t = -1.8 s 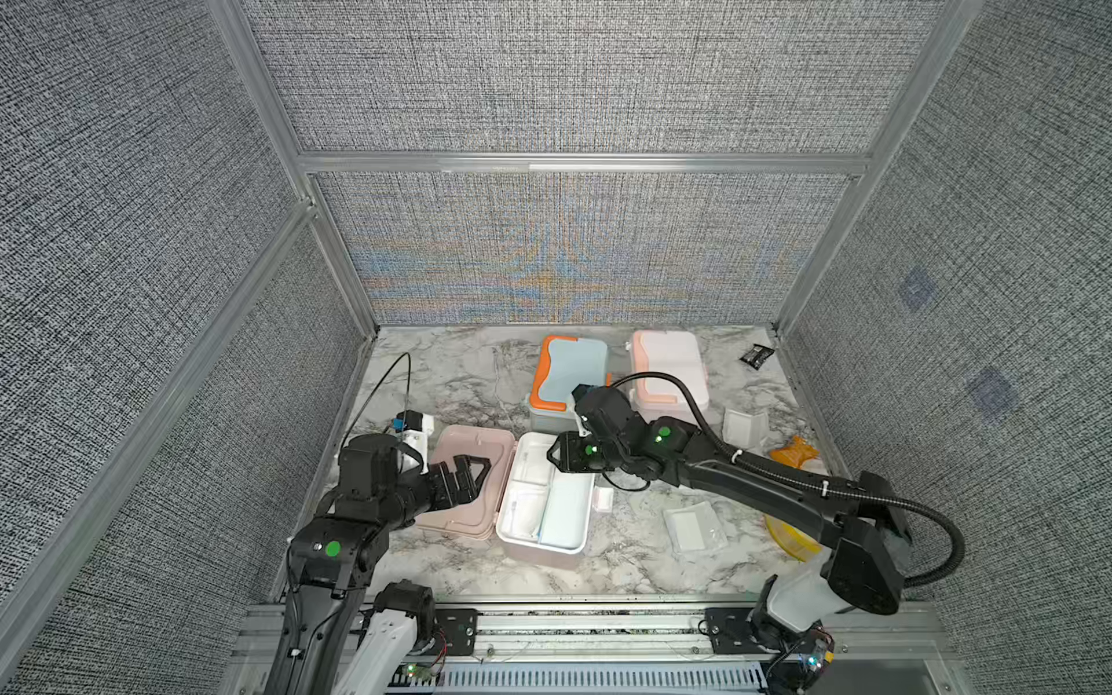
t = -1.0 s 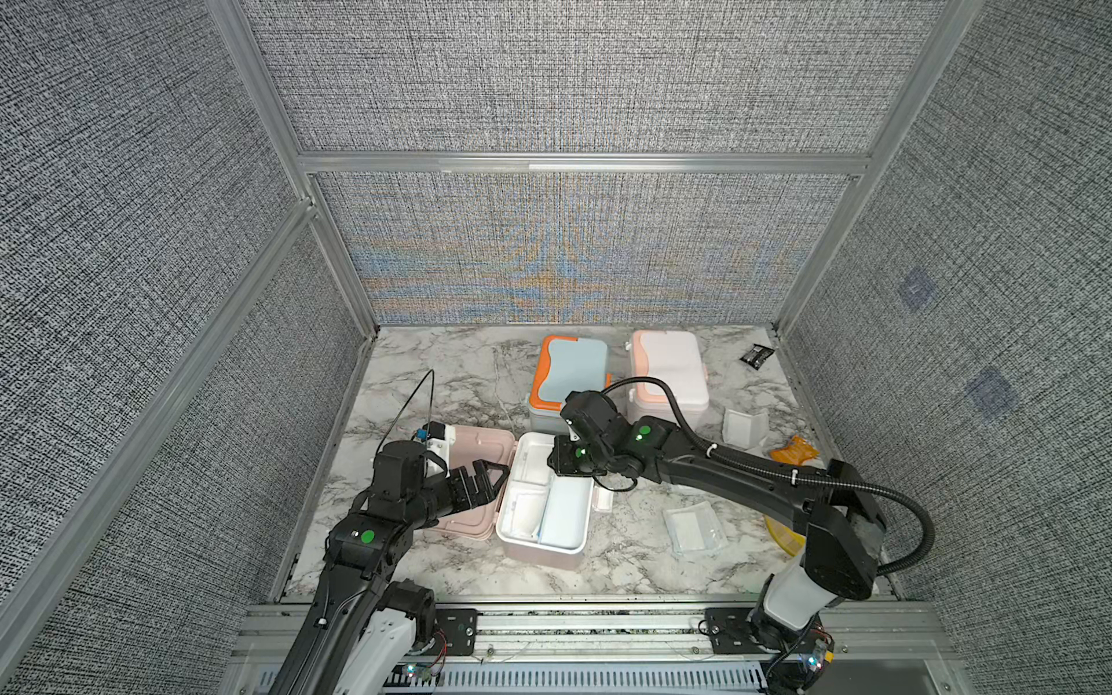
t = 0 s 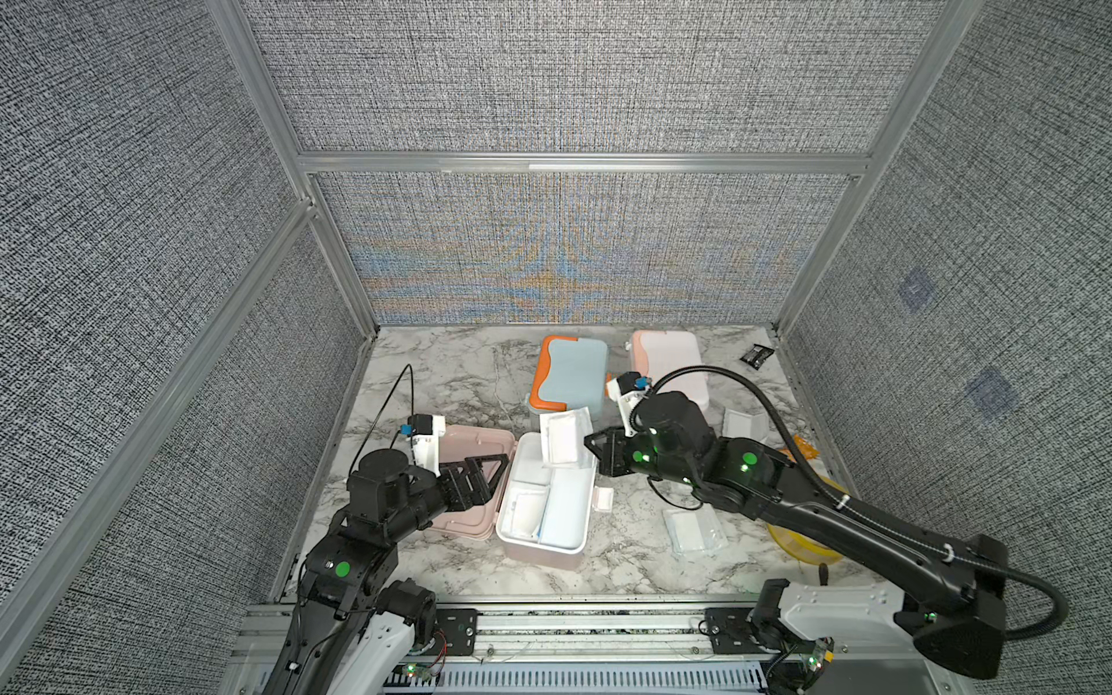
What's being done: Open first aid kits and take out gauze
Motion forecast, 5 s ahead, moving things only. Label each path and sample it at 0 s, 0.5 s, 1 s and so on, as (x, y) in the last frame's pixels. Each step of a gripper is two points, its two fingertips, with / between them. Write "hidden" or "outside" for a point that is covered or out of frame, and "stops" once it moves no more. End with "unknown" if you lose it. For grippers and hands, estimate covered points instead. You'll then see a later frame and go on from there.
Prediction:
white gauze packet: (565, 436) (621, 460) (660, 479) (635, 476) (633, 477) (631, 478) (631, 478) hidden hidden hidden hidden
white gauze packet: (523, 511) (523, 511) (523, 511) (523, 511) (523, 511) (523, 511) (523, 511) (523, 511) (524, 512) (525, 513) (545, 498)
robot's left gripper: (472, 464)/(507, 458) (474, 464)/(508, 459) (494, 469)/(528, 464) (504, 470)/(539, 467) (505, 470)/(541, 466) (509, 453)/(545, 453) (490, 459)/(529, 460) (484, 473)/(524, 466) (480, 472)/(519, 464) (479, 471)/(518, 463) (478, 462)/(516, 457)
robot's right gripper: (586, 440)/(586, 440) (674, 453)/(675, 453) (668, 480)/(668, 481) (646, 475)/(646, 475) (646, 478)/(646, 478) (641, 462)/(672, 469) (616, 479)/(649, 476) (555, 496)/(581, 490) (536, 505)/(552, 502) (541, 503)/(543, 502) (554, 486)/(554, 486)

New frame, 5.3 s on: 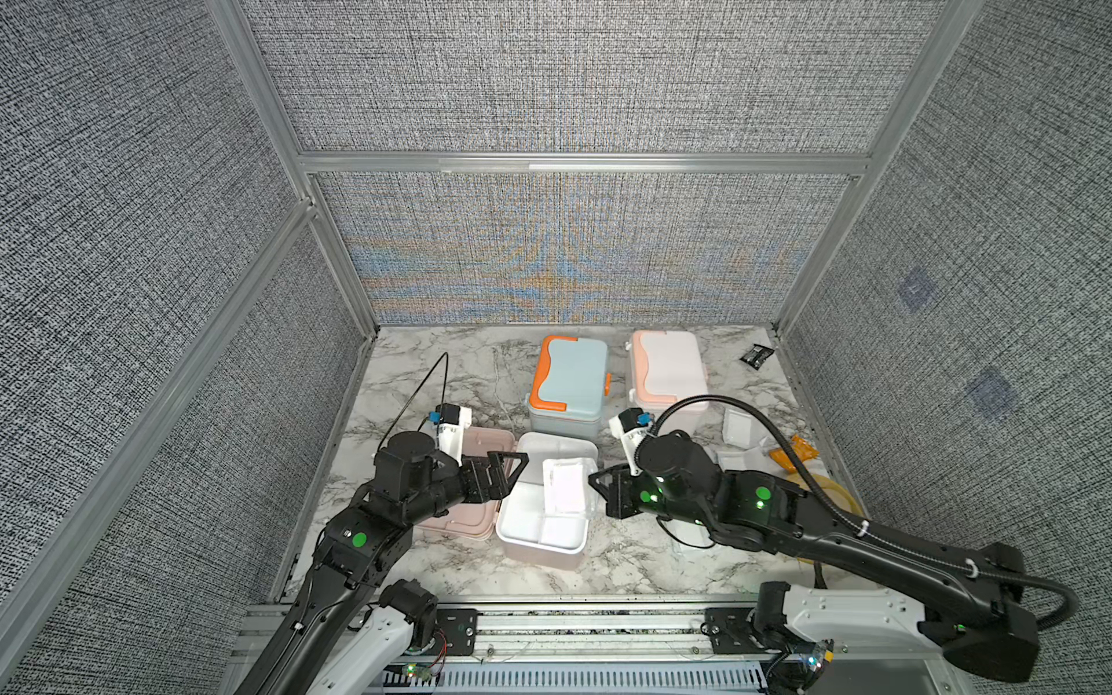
white gauze packet: (566, 487) (648, 513) (647, 537) (635, 538) stops
robot's left gripper: (490, 461)/(527, 458) (526, 462)/(564, 463) (557, 470)/(598, 477) (557, 469)/(599, 476) (555, 470)/(597, 478) (537, 463)/(577, 473) (512, 464)/(553, 474) (505, 474)/(549, 480) (500, 478)/(542, 478) (499, 455)/(540, 451) (490, 454)/(529, 450)
robot's right gripper: (590, 479)/(590, 479) (667, 508)/(668, 508) (662, 534)/(663, 534) (653, 533)/(653, 533) (640, 523)/(655, 525) (647, 507)/(675, 507) (653, 512)/(680, 509) (628, 501)/(656, 499) (598, 497)/(629, 492) (571, 474)/(607, 464) (562, 455)/(603, 446)

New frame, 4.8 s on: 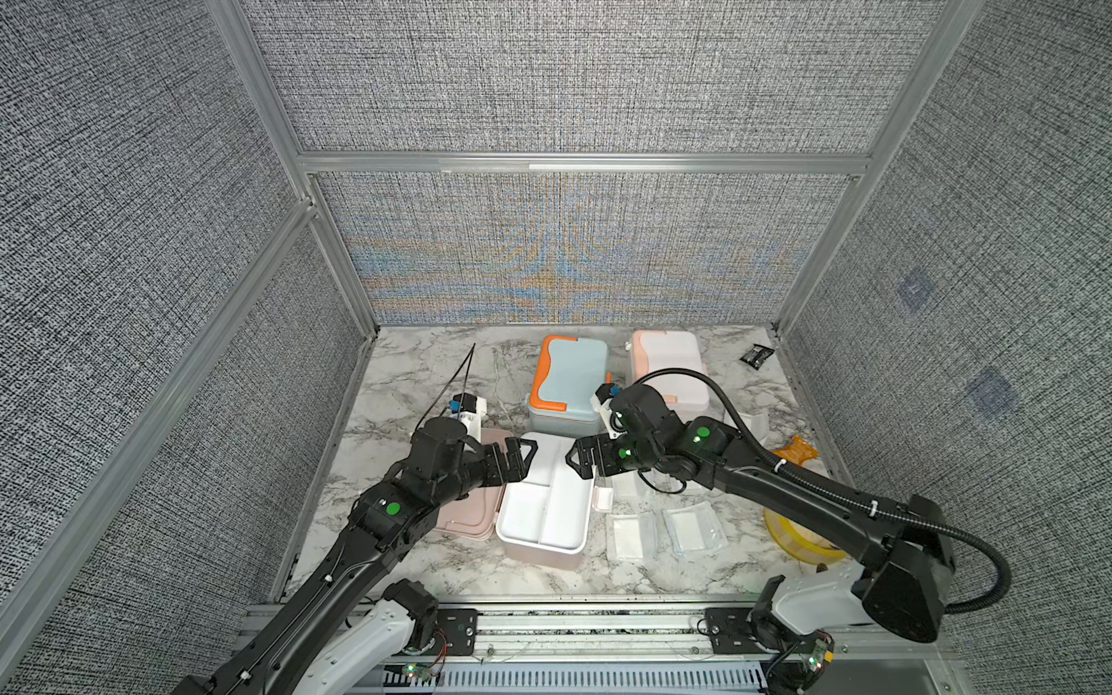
white compartment tray: (547, 493) (547, 493) (547, 493) (548, 493) (555, 491) (557, 490) (558, 489) (565, 485) (589, 486) (619, 495) (639, 496)
robot's left gripper: (495, 450)/(535, 445) (471, 463)/(509, 461) (475, 478)/(511, 476) (478, 479)/(515, 478) (475, 478)/(512, 477) (470, 478)/(508, 476) (473, 480)/(511, 475) (475, 473)/(512, 469) (482, 458)/(517, 457) (501, 453)/(534, 452) (510, 439)/(542, 440)
robot's right gripper: (567, 459)/(606, 452) (553, 465)/(586, 457) (543, 475)/(570, 472) (547, 473)/(563, 471) (553, 474)/(556, 473) (554, 473)/(555, 473) (551, 474)/(551, 474) (558, 465)/(559, 465) (578, 460)/(578, 460) (611, 466)/(611, 466) (629, 464)/(630, 464)

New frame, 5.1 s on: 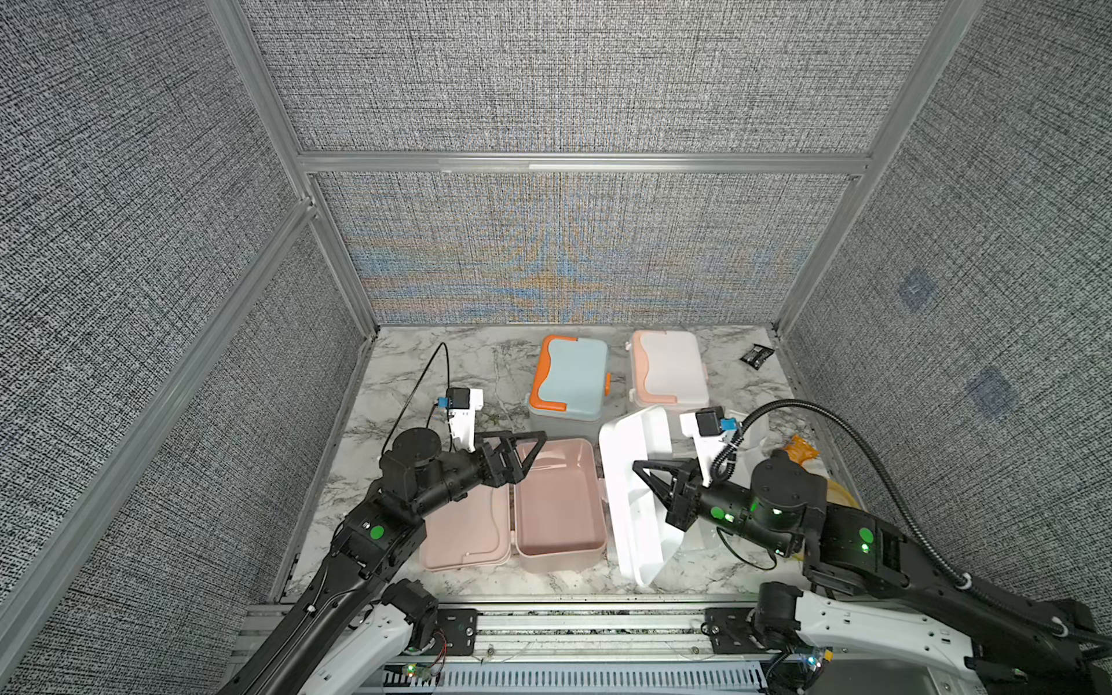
white compartment tray: (643, 495) (615, 483) (558, 473) (559, 485) (561, 489) stops
robot's left gripper: (513, 434)/(544, 435) (495, 442)/(528, 447) (462, 459)/(500, 461) (456, 462)/(497, 462) (458, 464)/(499, 464) (459, 464)/(500, 464) (460, 465)/(501, 465) (461, 466)/(502, 465) (448, 468)/(494, 461) (412, 487)/(454, 462) (432, 495)/(462, 464)
robot's right gripper: (634, 464)/(634, 464) (609, 452)/(609, 452) (544, 442)/(544, 442) (554, 459)/(554, 459) (557, 468)/(558, 468) (554, 477)/(554, 477) (558, 479)/(558, 479) (556, 476)/(556, 476) (539, 469)/(579, 468) (574, 477)/(622, 467) (616, 477)/(659, 473)

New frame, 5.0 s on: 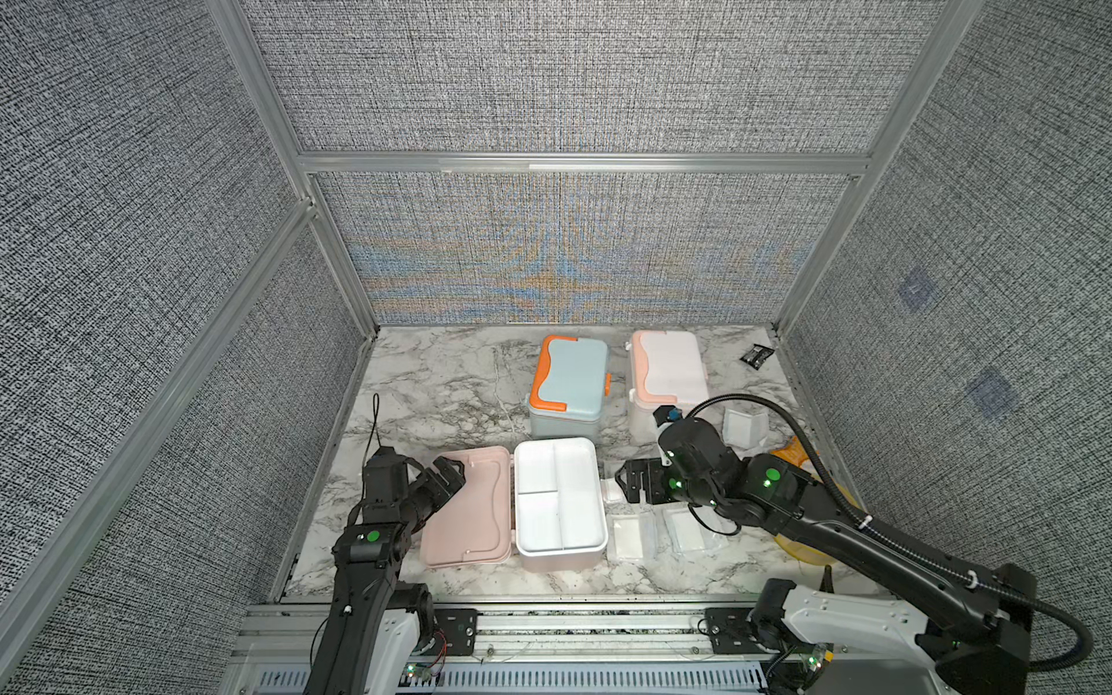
pink first aid kit with hinged lid: (516, 506) (525, 503) (535, 501) (538, 500) (537, 498) (532, 493) (527, 490) (525, 490) (535, 490) (541, 490) (545, 496)
white compartment tray: (559, 497) (569, 495) (578, 494) (582, 493) (583, 492) (578, 490) (562, 490) (546, 492) (544, 492) (547, 493) hidden
robot's left gripper: (432, 495)/(462, 464) (445, 471)/(468, 442) (457, 447)/(472, 420) (440, 468)/(464, 438) (453, 482)/(474, 452) (462, 453)/(474, 425) (459, 442)/(471, 415) (462, 435)/(472, 408) (484, 434)/(496, 408) (511, 439)/(530, 415) (506, 442)/(529, 421)
robot's right gripper: (616, 477)/(659, 473) (615, 483)/(656, 480) (625, 481)/(663, 483) (623, 466)/(651, 474) (599, 469)/(619, 479) (589, 471)/(608, 480) (581, 471)/(600, 481) (560, 472)/(582, 482) (561, 463)/(584, 474) (597, 452)/(622, 464) (588, 472)/(619, 476)

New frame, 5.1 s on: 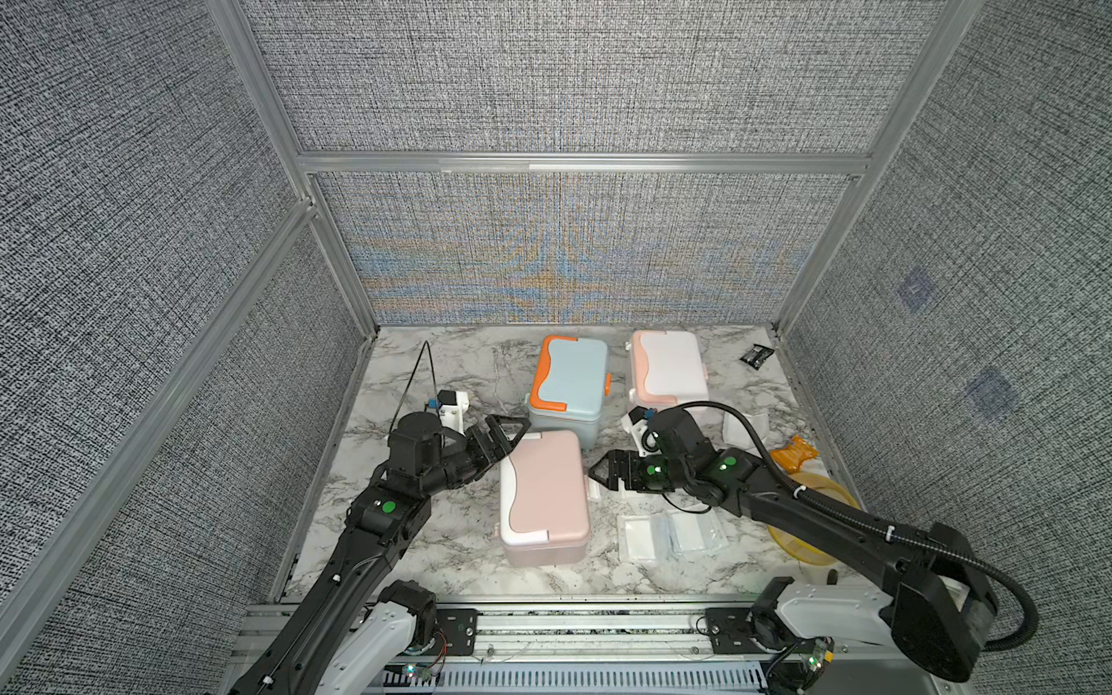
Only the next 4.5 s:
robot's left gripper: (505, 444)/(528, 423) (493, 453)/(524, 437) (484, 465)/(518, 450) (475, 464)/(511, 450) (487, 459)/(525, 450) (523, 462)/(567, 460) (525, 460)/(569, 459) (526, 458)/(570, 457) stops
robot's right gripper: (590, 474)/(620, 477) (579, 484)/(609, 485) (566, 489)/(597, 491) (555, 489)/(583, 497) (607, 482)/(638, 487) (608, 486)/(628, 495) (570, 471)/(580, 484) (573, 471)/(582, 482) (566, 480)/(575, 495) (571, 474)/(575, 491)

